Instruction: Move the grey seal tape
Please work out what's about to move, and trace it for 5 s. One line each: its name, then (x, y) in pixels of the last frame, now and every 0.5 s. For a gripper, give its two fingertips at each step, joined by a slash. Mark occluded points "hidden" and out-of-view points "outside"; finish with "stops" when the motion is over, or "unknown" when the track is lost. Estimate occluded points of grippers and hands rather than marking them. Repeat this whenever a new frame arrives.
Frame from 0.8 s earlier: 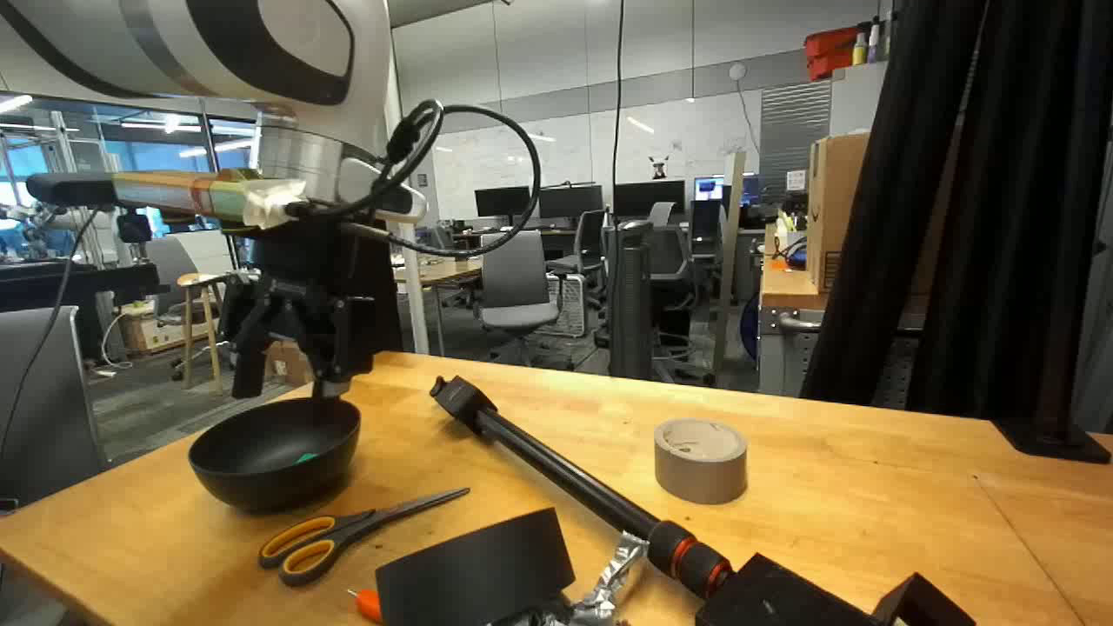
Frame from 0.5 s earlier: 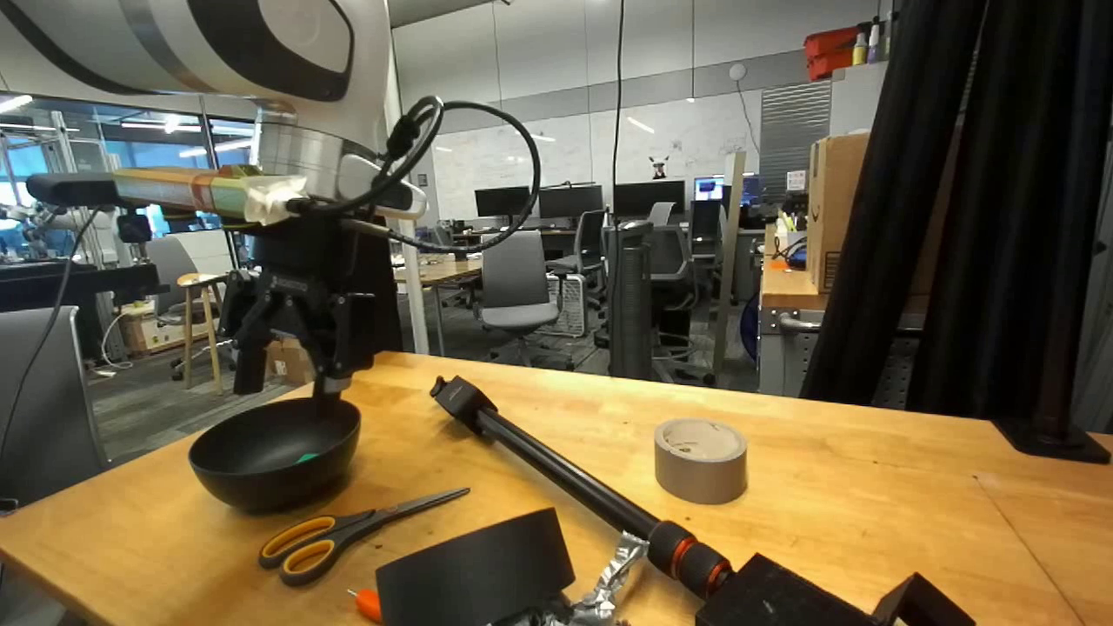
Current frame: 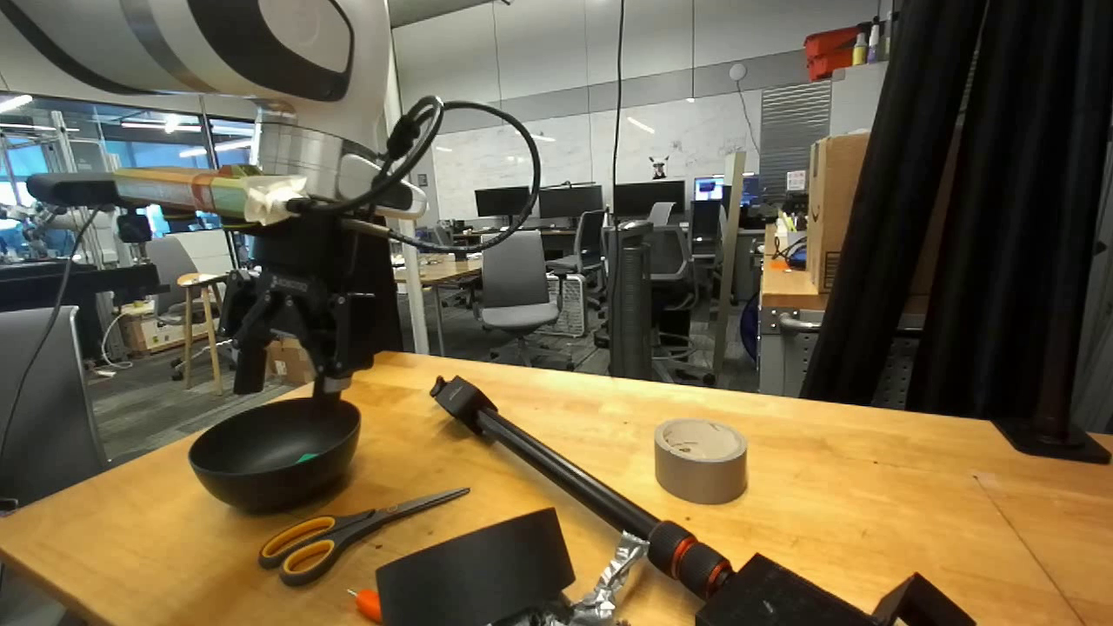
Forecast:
gripper: (323, 417)/(253, 393) (323, 417)/(253, 393) (323, 418)/(253, 393) (385, 417)/(315, 394) (488, 381)/(416, 363) (559, 362)/(487, 346) (624, 360)/(549, 345) (657, 375)/(578, 358) (692, 393)/(610, 374) (694, 413)/(615, 395) (673, 420)/(597, 401)

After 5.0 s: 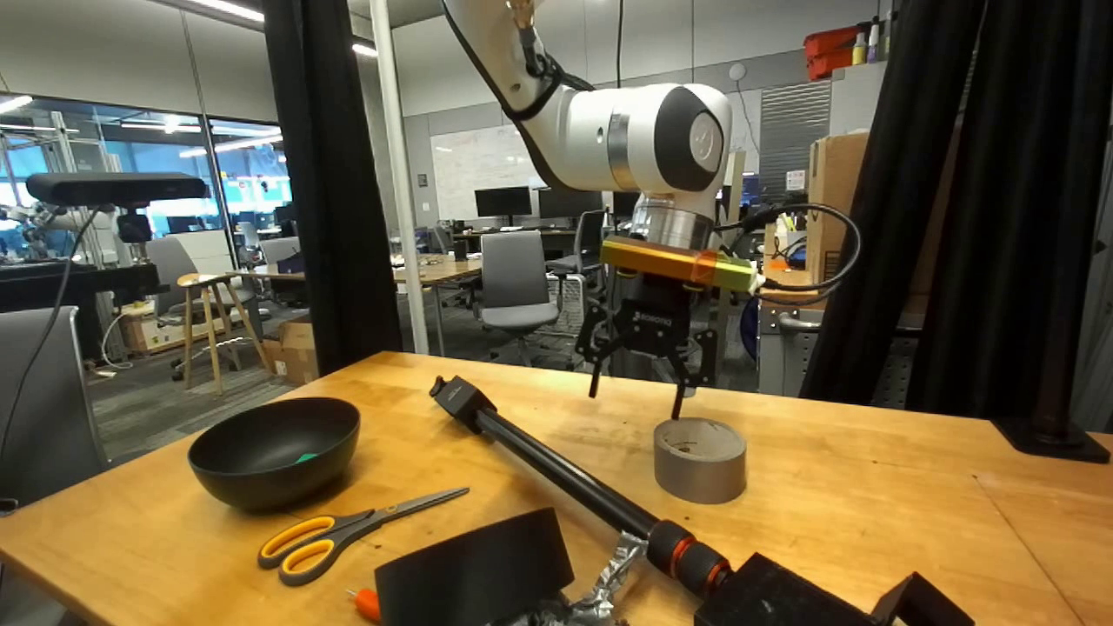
grey tape roll: (701, 461) (701, 461) (698, 462) (682, 462) (633, 430) (546, 353) (473, 325) (454, 344) (433, 381) (417, 423) (400, 466)
gripper: (673, 420)/(597, 401) (667, 444)/(592, 421) (677, 476)/(603, 451) (654, 477)/(621, 467) (613, 446)/(600, 443) (520, 362)/(509, 362) (446, 330)/(434, 331) (431, 352)/(419, 352) (406, 385)/(395, 385) (374, 428)/(363, 427) (377, 461)/(367, 458)

